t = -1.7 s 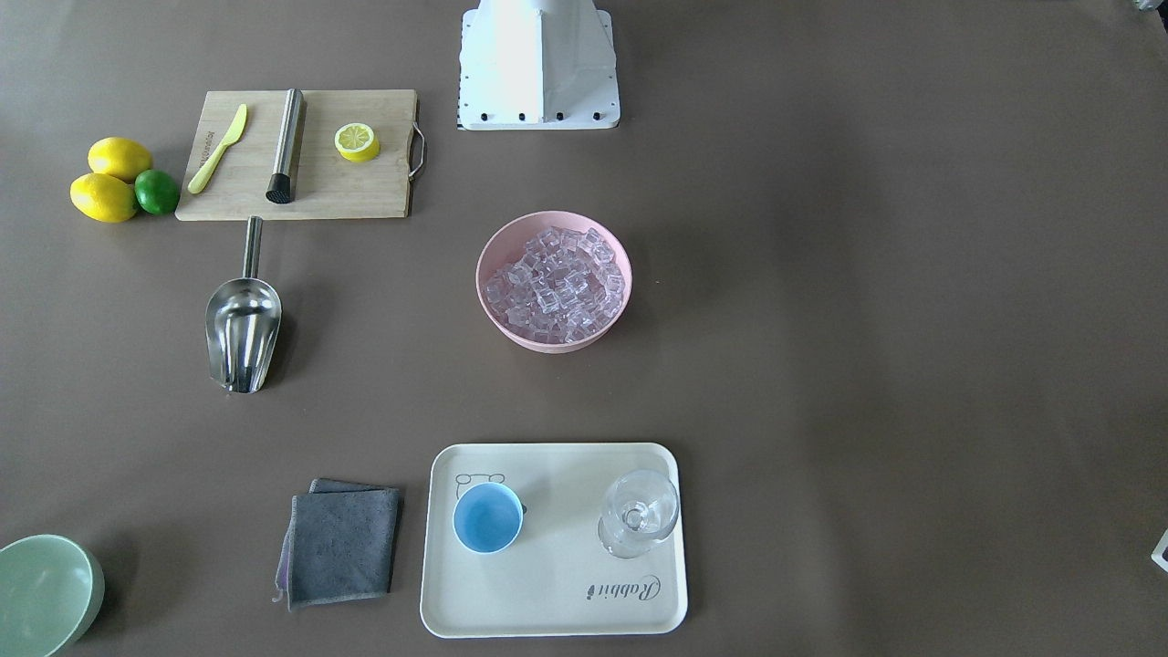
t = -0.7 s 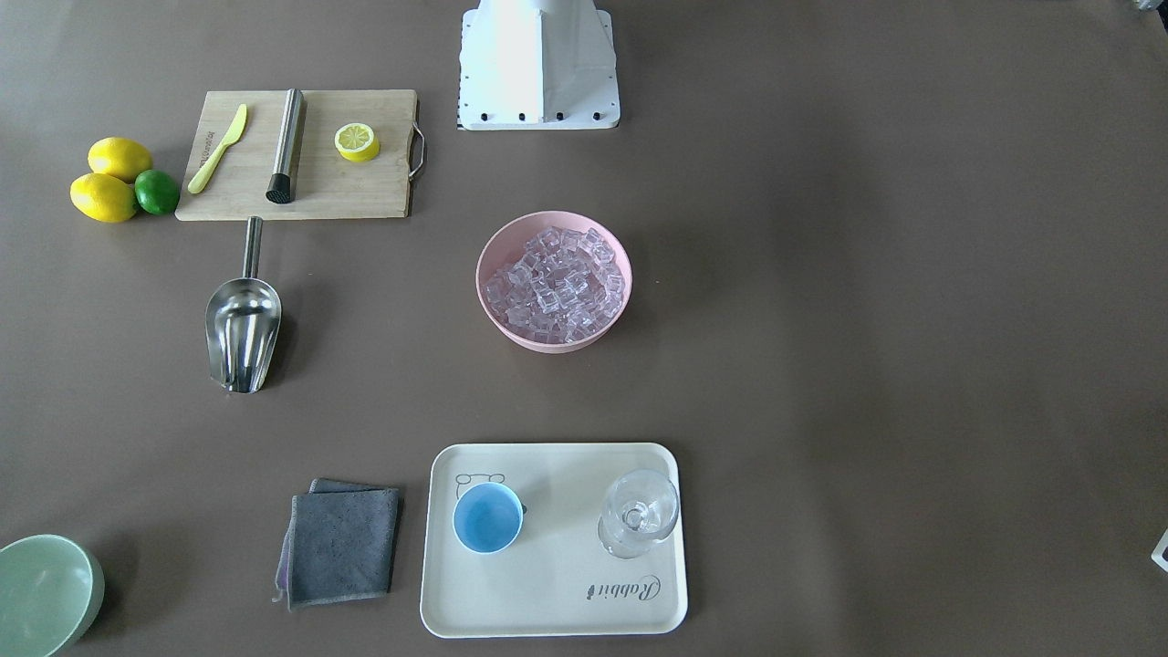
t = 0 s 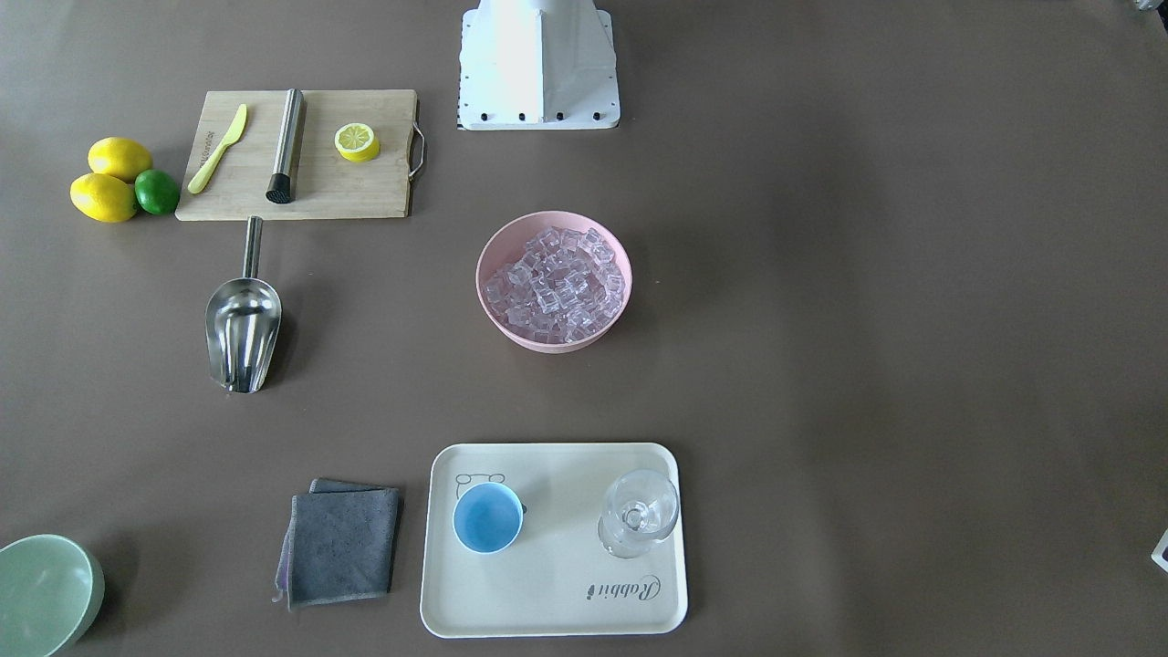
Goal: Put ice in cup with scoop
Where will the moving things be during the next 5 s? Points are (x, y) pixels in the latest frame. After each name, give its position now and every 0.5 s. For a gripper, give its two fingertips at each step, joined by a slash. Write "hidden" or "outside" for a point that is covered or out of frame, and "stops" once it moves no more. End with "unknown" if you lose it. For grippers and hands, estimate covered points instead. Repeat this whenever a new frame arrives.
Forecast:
robot's left gripper: outside outside outside outside outside/(1108, 228) (1021, 276)/(957, 243) (897, 274)/(842, 231) (844, 266)/(797, 219) (771, 269)/(731, 222) (735, 262)/(699, 214) (741, 266)/(704, 220)
robot's right gripper: outside outside (96, 237)/(21, 243) (198, 238)/(127, 240) (258, 239)/(192, 240) (282, 236)/(217, 237) (281, 239)/(232, 241) (282, 241)/(238, 243) (283, 242)/(242, 243) (282, 243)/(247, 245) (271, 246)/(257, 247)

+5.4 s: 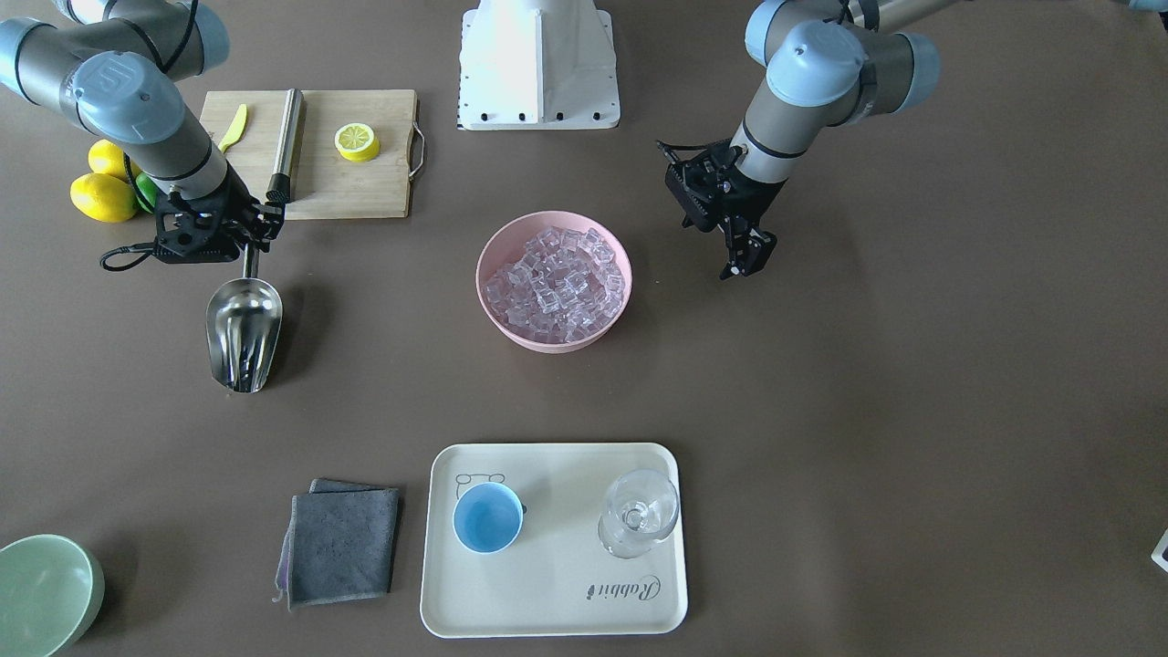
metal scoop: (245, 319) (221, 329) (200, 338) (194, 340) (185, 335) (170, 312) (182, 298) (231, 296) (288, 275) (352, 238) (408, 207)
robot's left gripper: (705, 275)/(673, 228) (667, 275)/(638, 230) (657, 273)/(630, 228) (652, 281)/(636, 238) (641, 286)/(628, 243) (649, 288)/(634, 246) (650, 288)/(635, 246) (649, 291)/(634, 249) (646, 297)/(631, 255) stops
robot's right gripper: (272, 245)/(258, 246) (262, 247)/(247, 249) (197, 267)/(181, 271) (183, 268)/(165, 273) (177, 260)/(160, 267) (110, 231)/(93, 241) (97, 233)/(80, 244) (147, 235)/(131, 246) (237, 192)/(223, 204) (289, 151)/(277, 163) (349, 122)/(338, 134)

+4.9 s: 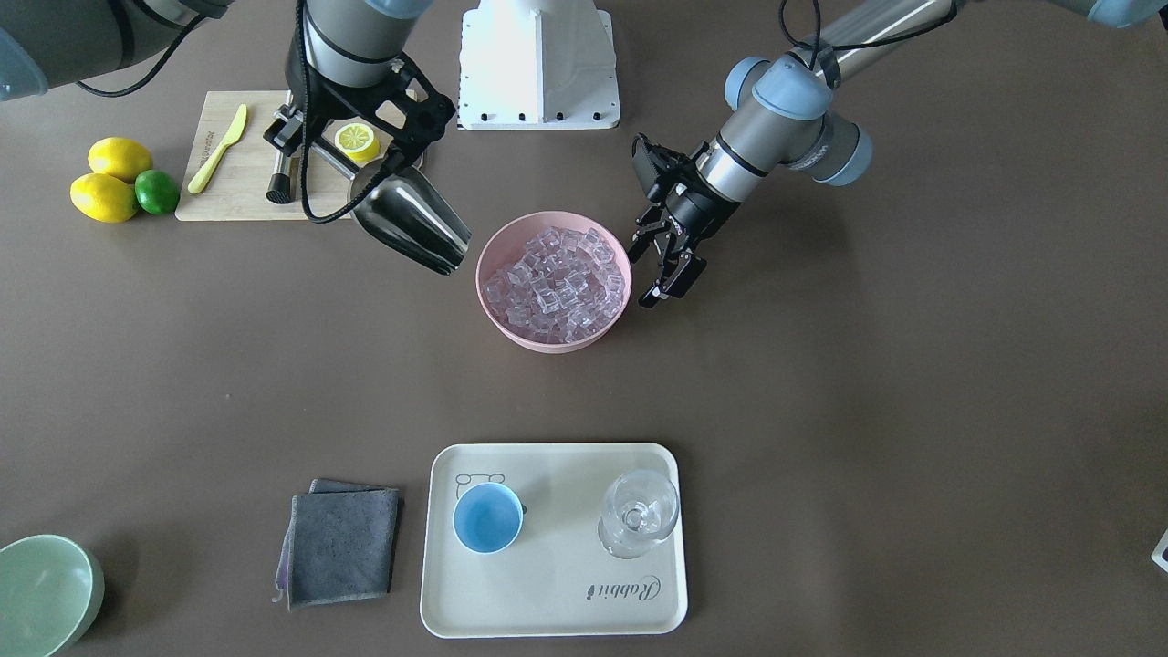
metal scoop: (403, 208) (428, 205) (453, 201) (471, 202) (477, 212) (482, 219) (485, 224) (490, 228) (495, 234) (498, 242) (501, 248)
robot's right gripper: (339, 124)/(328, 137) (367, 126)/(356, 138) (390, 123)/(381, 135) (409, 122)/(401, 135) (414, 141)/(407, 154) (415, 151)/(408, 164) (413, 154)/(406, 167) (417, 165)/(410, 177) (420, 177)/(413, 190) (417, 191)/(411, 203) (420, 197)/(414, 209)

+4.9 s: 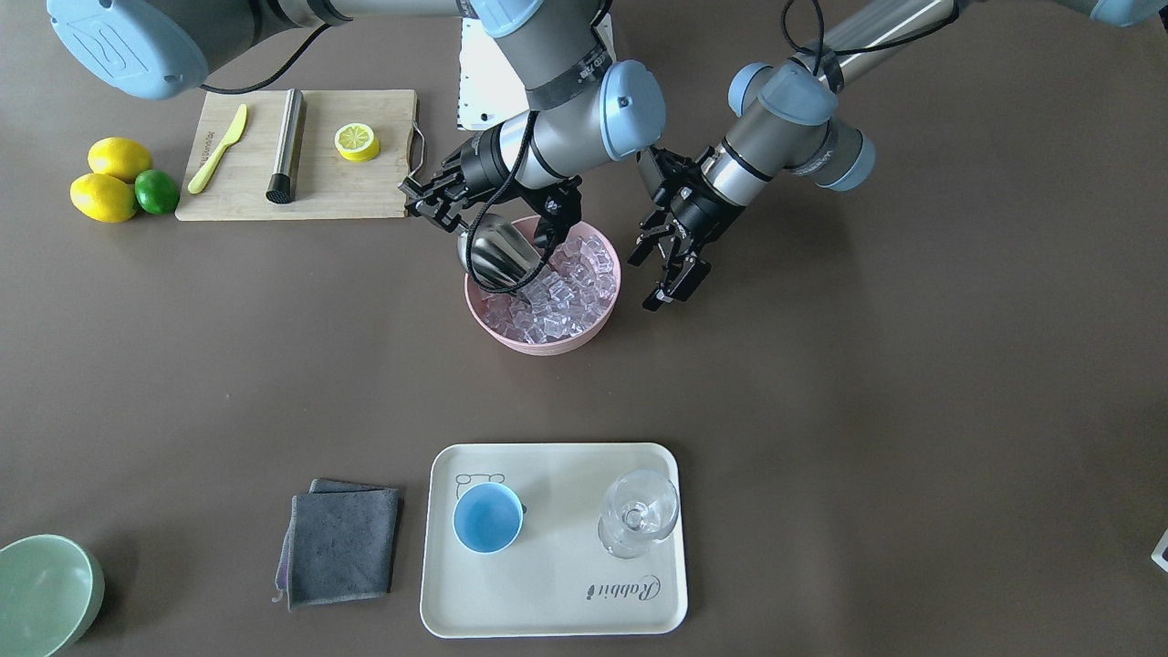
metal scoop: (500, 248) (503, 249) (507, 250) (510, 252) (513, 258) (516, 265) stops
robot's right gripper: (420, 196)/(414, 208) (418, 204)/(412, 216) (420, 205)/(414, 217) (416, 203)/(410, 215) (415, 217)/(408, 229) (430, 223)/(424, 235) (437, 231)/(432, 243) (436, 243)/(431, 254) (430, 247)/(425, 258) stops

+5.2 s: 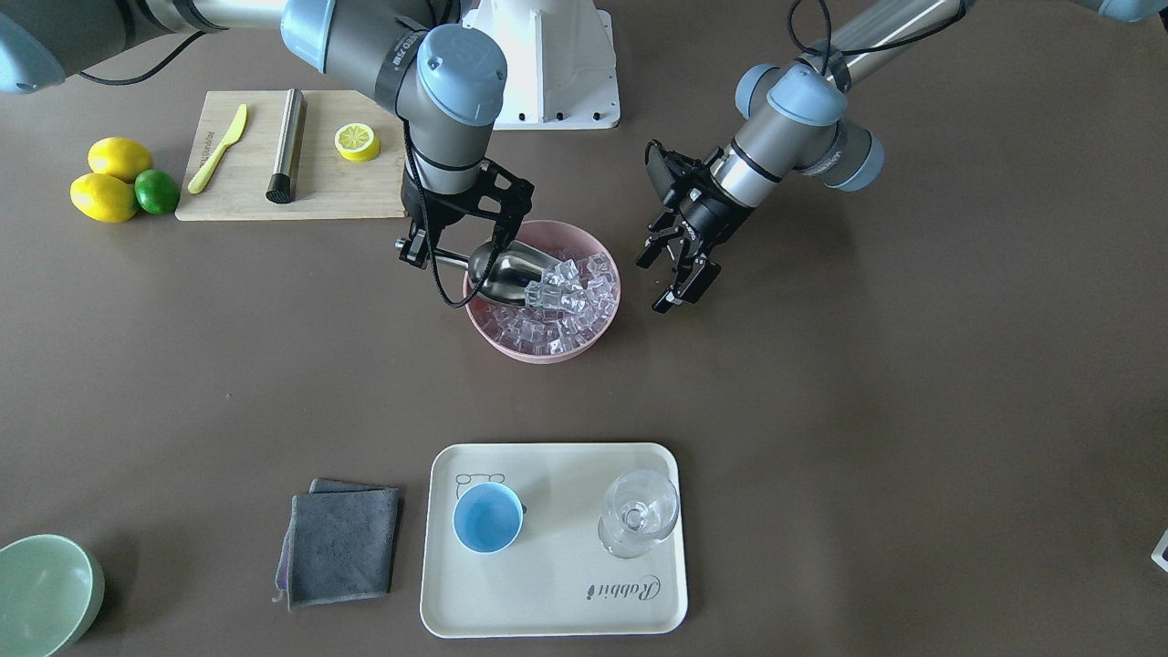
metal scoop: (509, 272) (506, 272) (504, 278) (503, 288) (508, 297) (495, 307) (479, 333) (468, 382) (456, 431) (448, 447) (442, 434)
clear ice cubes: (557, 290) (555, 290) (551, 296) (542, 304) (526, 310) (508, 320) (493, 348) (481, 398) (469, 448) (463, 469) (462, 462)
robot's left gripper: (653, 304)/(638, 263) (653, 304)/(637, 263) (647, 304)/(632, 262) (642, 304)/(628, 262) (642, 302)/(626, 260) (644, 300)/(628, 258) (662, 302)/(643, 260) (682, 289)/(660, 247) (693, 285)/(670, 243) (707, 289)/(683, 246) (717, 287)/(693, 245)
robot's right gripper: (428, 251)/(422, 263) (423, 250)/(417, 262) (421, 255)/(414, 267) (430, 268)/(422, 281) (434, 274)/(425, 286) (424, 275)/(415, 287) (404, 281)/(392, 294) (398, 327)/(384, 339) (384, 352)/(369, 364) (358, 333)/(341, 345) (356, 328)/(338, 339)

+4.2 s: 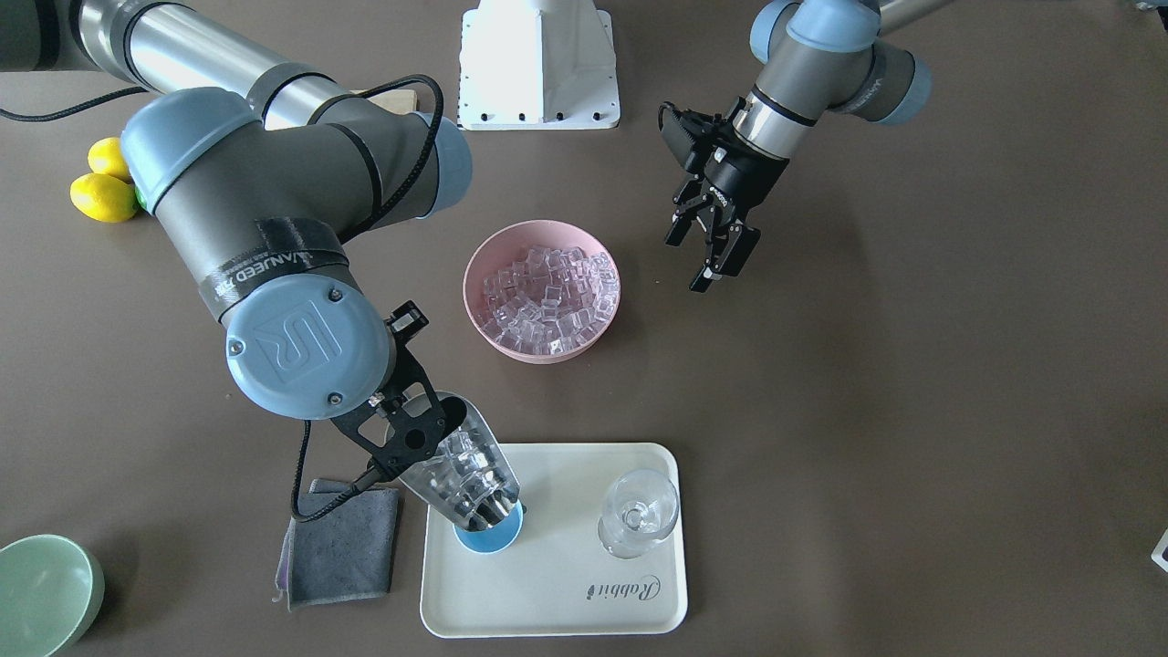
metal scoop: (451, 454) (445, 441) (440, 427) (435, 414) (436, 413) (421, 425) (395, 426) (315, 373) (241, 320) (194, 282) (216, 295)
clear ice cubes: (464, 473) (462, 466) (461, 459) (462, 454) (488, 466) (501, 489) (513, 509) stops
robot's left gripper: (696, 286)/(673, 244) (714, 288)/(689, 246) (722, 283)/(697, 241) (759, 280)/(730, 240) (781, 284)/(749, 243) (786, 284)/(753, 244) (801, 283)/(766, 243) (854, 280)/(814, 239) (953, 277)/(900, 235) (1051, 271)/(987, 232) (1141, 243)/(1071, 216)
robot's right gripper: (369, 346)/(353, 358) (355, 329)/(338, 340) (356, 319)/(339, 331) (358, 298)/(342, 309) (356, 300)/(340, 312) (344, 316)/(326, 327) (334, 314)/(317, 326) (279, 290)/(263, 301) (208, 221)/(191, 230) (178, 190)/(161, 196) (214, 212)/(197, 212)

